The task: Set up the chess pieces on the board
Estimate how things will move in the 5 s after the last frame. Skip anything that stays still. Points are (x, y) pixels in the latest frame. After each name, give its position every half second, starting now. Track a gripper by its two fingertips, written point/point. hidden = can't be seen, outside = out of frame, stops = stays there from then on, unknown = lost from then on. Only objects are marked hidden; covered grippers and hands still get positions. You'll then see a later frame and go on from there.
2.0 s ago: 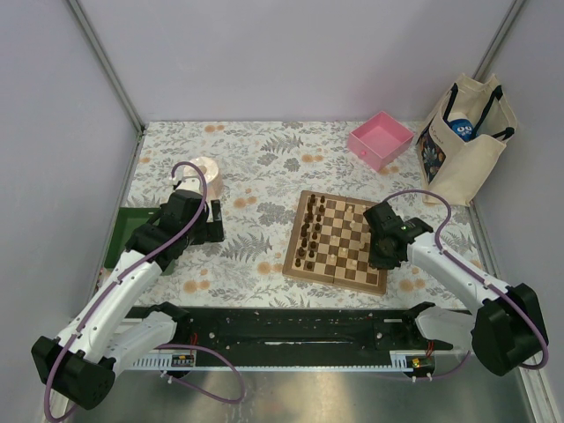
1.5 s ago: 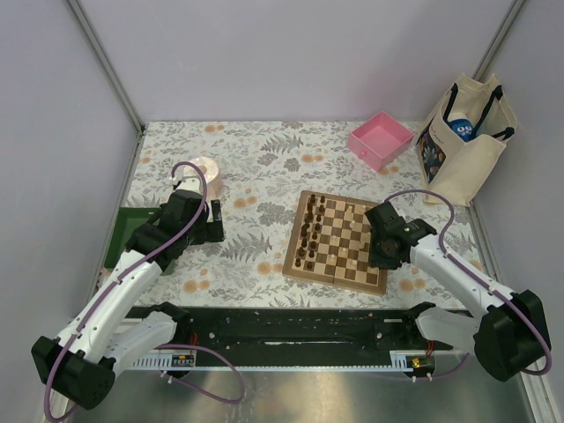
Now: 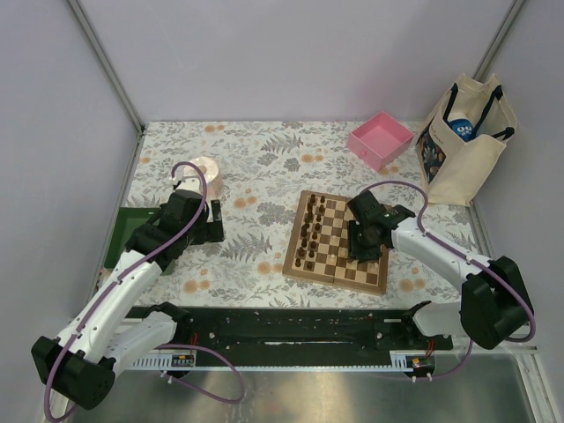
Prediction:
white rook: (352, 263) (356, 264) (366, 271) (373, 279) stops
robot's right gripper: (349, 260)/(359, 261) (353, 263)/(357, 263) (370, 279)/(373, 280) (374, 279)/(377, 280) (371, 275)/(374, 276) (372, 275)/(375, 276) (370, 275)/(377, 277) (368, 252)/(380, 254) (361, 230)/(376, 231) (355, 215)/(368, 217) (353, 214)/(365, 215)

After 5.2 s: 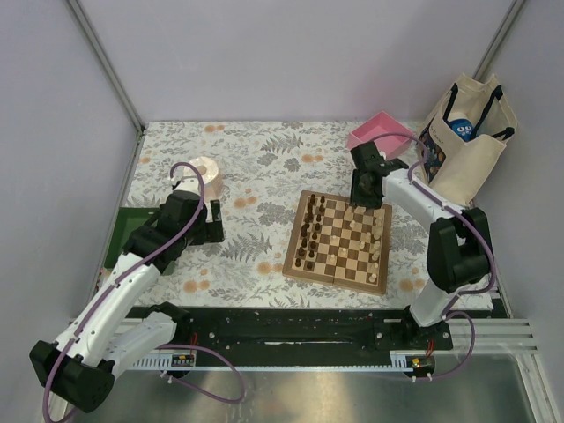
robot's right gripper: (356, 207)/(367, 208) (361, 208)/(369, 209) (365, 207)/(368, 208) (366, 207)/(369, 207) (368, 207)/(370, 207) (368, 207)/(371, 208) (369, 208)/(372, 208) (364, 206)/(372, 207) (363, 216)/(372, 218) (363, 227)/(372, 229) (365, 232)/(372, 233)

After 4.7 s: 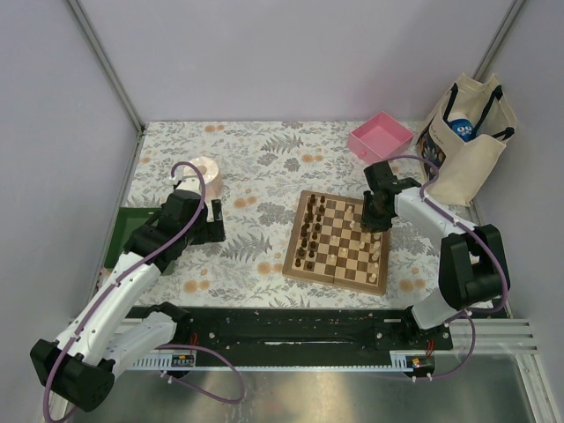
white pawn: (368, 236) (368, 236) (365, 222) stops
white pawn: (350, 210) (350, 210) (350, 210) (350, 210) (350, 210) (350, 210) (350, 210) (350, 210) (350, 209) (351, 209) (362, 208)
robot's right gripper: (364, 229)/(372, 231) (366, 233)/(371, 234) (367, 221)/(369, 221) (367, 219)/(369, 219) (368, 217)/(370, 217) (366, 215)/(372, 216) (364, 211)/(373, 212) (349, 205)/(360, 207) (346, 206)/(354, 207) (348, 207)/(351, 207) (358, 204)/(360, 204)

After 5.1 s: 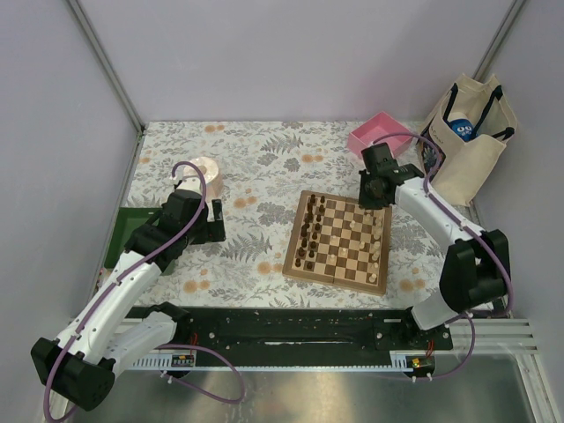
white pawn: (367, 208) (367, 215) (367, 221) (367, 226) (367, 226) (367, 226) (367, 226) (367, 226) hidden hidden hidden
white pawn: (352, 225) (352, 225) (352, 225) (352, 225) (352, 225) (352, 225) (353, 225) (354, 225) (362, 229) (366, 234) (366, 236)
robot's right gripper: (363, 207)/(365, 207) (369, 223)/(371, 224) (367, 225)/(369, 225) (362, 219)/(369, 220) (350, 218)/(359, 219) (350, 219)/(357, 220) (351, 220)/(356, 221) (353, 221)/(354, 221) (363, 222)/(365, 222) (366, 234)/(368, 234) (367, 234)/(369, 234)

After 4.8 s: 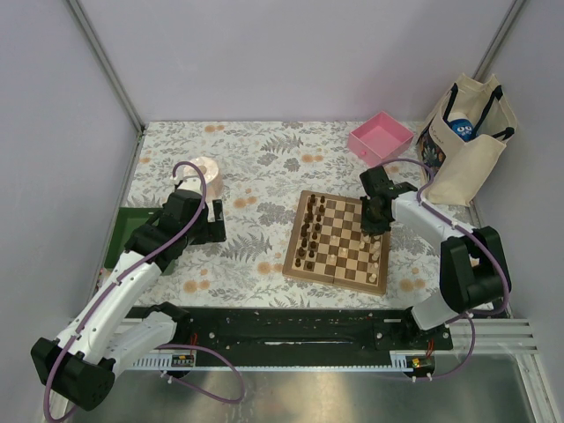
robot's right gripper: (367, 234)/(369, 234) (365, 234)/(371, 234) (363, 227)/(372, 228) (360, 239)/(369, 240) (361, 243)/(366, 243) (363, 243)/(366, 243) (364, 243)/(367, 243) (362, 243)/(369, 243) (347, 235)/(356, 235) (338, 248)/(348, 247) (349, 250)/(351, 250)

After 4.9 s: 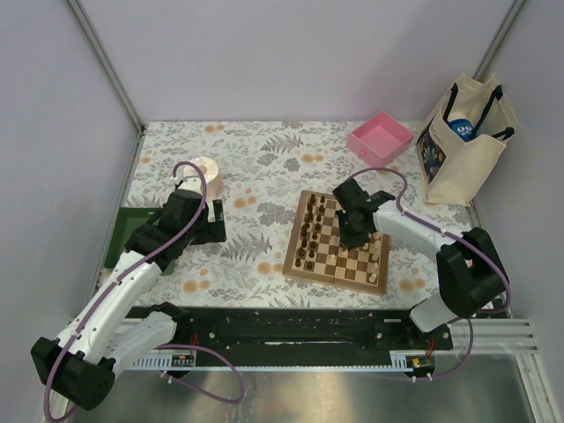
white pawn: (345, 250) (360, 256) (362, 256) (363, 256) (363, 256) (363, 256) (363, 256) hidden hidden hidden hidden
white pawn: (331, 259) (331, 259) (331, 259) (331, 259) (331, 259) (331, 259) (337, 255) (358, 265) stops
robot's right gripper: (345, 248)/(347, 248) (361, 254)/(363, 254) (363, 253)/(365, 253) (357, 253)/(367, 253) (335, 248)/(346, 248) (328, 257)/(338, 256) (336, 253)/(338, 253) (358, 263)/(360, 262) (361, 263)/(363, 263) stops

